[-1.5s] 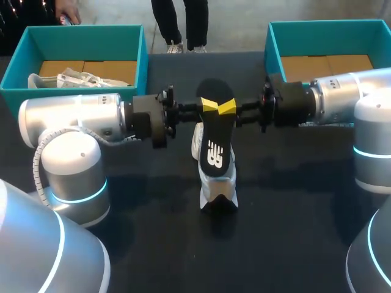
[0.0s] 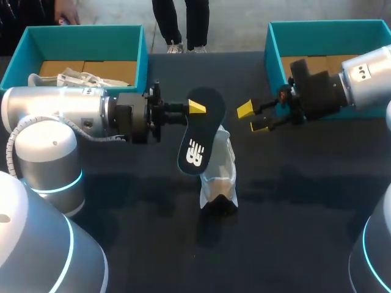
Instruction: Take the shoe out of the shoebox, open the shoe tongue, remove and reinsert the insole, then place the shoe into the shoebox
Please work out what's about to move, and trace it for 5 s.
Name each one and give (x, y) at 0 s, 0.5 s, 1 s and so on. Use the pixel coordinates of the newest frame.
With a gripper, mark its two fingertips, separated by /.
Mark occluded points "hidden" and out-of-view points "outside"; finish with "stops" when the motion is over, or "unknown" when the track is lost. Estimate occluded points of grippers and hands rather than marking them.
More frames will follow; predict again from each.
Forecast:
black and blue insole: (202, 130) (199, 131) (195, 131) (192, 132) (183, 123) (180, 120) (182, 123) (183, 130) (183, 137) (188, 146) (192, 153)
robot's left gripper: (205, 111)/(205, 114) (206, 119)/(205, 121) (202, 118)/(202, 120) (202, 116)/(202, 119) (197, 120)/(197, 123) (193, 122)/(193, 125) (193, 125)/(193, 128) (193, 131)/(193, 133) (194, 140)/(194, 142) (196, 148)/(197, 151) (200, 154)/(200, 156)
robot's right gripper: (239, 115)/(251, 127) (242, 126)/(256, 125) (253, 141)/(264, 130) (253, 140)/(264, 128) (255, 157)/(266, 138) (251, 162)/(258, 135) (254, 163)/(258, 134) (258, 164)/(256, 130) (258, 167)/(254, 133) (263, 168)/(256, 133) (259, 167)/(251, 135)

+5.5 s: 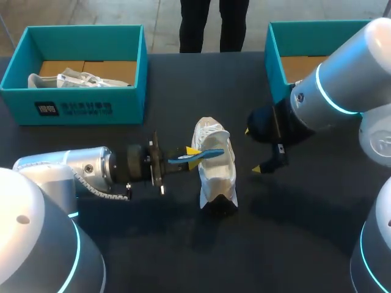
black and blue insole: (197, 156) (199, 159) (201, 156) (206, 156) (209, 159) (212, 162) (213, 165) (214, 169) stops
robot's left gripper: (204, 155)/(204, 158) (205, 158)/(205, 160) (206, 154)/(207, 157) (211, 154)/(211, 157) (212, 158)/(213, 160) (217, 162)/(217, 164) (216, 165)/(216, 167) (216, 165)/(216, 167) (217, 164)/(217, 166) (216, 162)/(216, 164) (217, 155)/(218, 164)

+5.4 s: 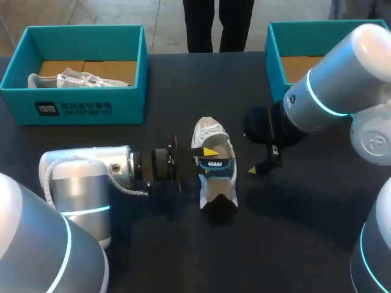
black and blue insole: (216, 167) (215, 167) (216, 162) (216, 161) (216, 159) (216, 155) stops
robot's left gripper: (218, 156)/(218, 163) (215, 162)/(215, 165) (217, 160)/(217, 162) (217, 158)/(218, 165) (217, 163)/(217, 165) (220, 156)/(220, 164) (218, 159)/(217, 167) (218, 164)/(218, 166) (220, 160)/(220, 163) (218, 155)/(217, 167) (215, 165)/(215, 167)

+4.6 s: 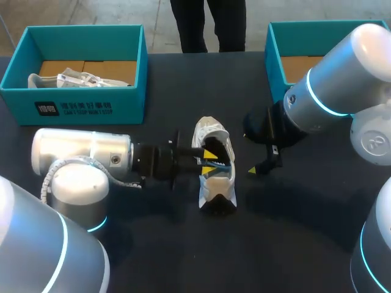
robot's left gripper: (216, 159)/(215, 167) (216, 164)/(215, 166) (217, 162)/(217, 163) (219, 156)/(216, 170) (216, 152)/(210, 172) (206, 156)/(203, 166) (204, 155)/(204, 156) (203, 152)/(203, 153) (199, 146)/(198, 146) (205, 138)/(204, 139) (206, 137)/(205, 137)
robot's right gripper: (252, 170)/(248, 138) (252, 170)/(248, 138) (252, 170)/(248, 138) (252, 170)/(248, 138) (252, 170)/(248, 138) (252, 170)/(248, 138) (252, 170)/(248, 138) (252, 170)/(248, 138) (260, 169)/(255, 138) (280, 164)/(274, 132) (293, 153)/(286, 120)

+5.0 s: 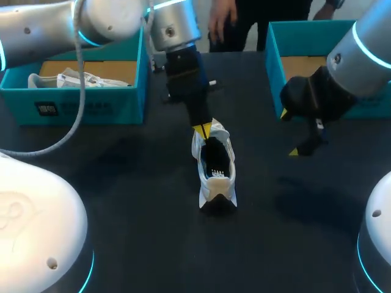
robot's left gripper: (206, 137)/(205, 137) (207, 136)/(206, 136) (207, 133)/(206, 134) (202, 132)/(201, 132) (199, 139)/(199, 139) (205, 148)/(205, 148) (208, 157)/(208, 157) (214, 167)/(213, 168) (217, 172)/(216, 172) (220, 170)/(220, 170) (217, 169)/(217, 169)
robot's right gripper: (293, 153)/(286, 120) (296, 150)/(289, 116) (321, 142)/(315, 108) (344, 136)/(336, 101) stops

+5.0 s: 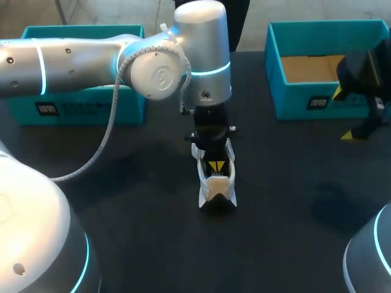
robot's left gripper: (217, 169)/(217, 169) (217, 176)/(216, 176) (218, 175)/(217, 175) (217, 182)/(216, 182) (220, 183)/(219, 183) (220, 188)/(219, 188) (215, 188)/(215, 188) (217, 187)/(216, 187) (217, 175)/(217, 175) (217, 169)/(216, 169) (213, 168)/(212, 168)

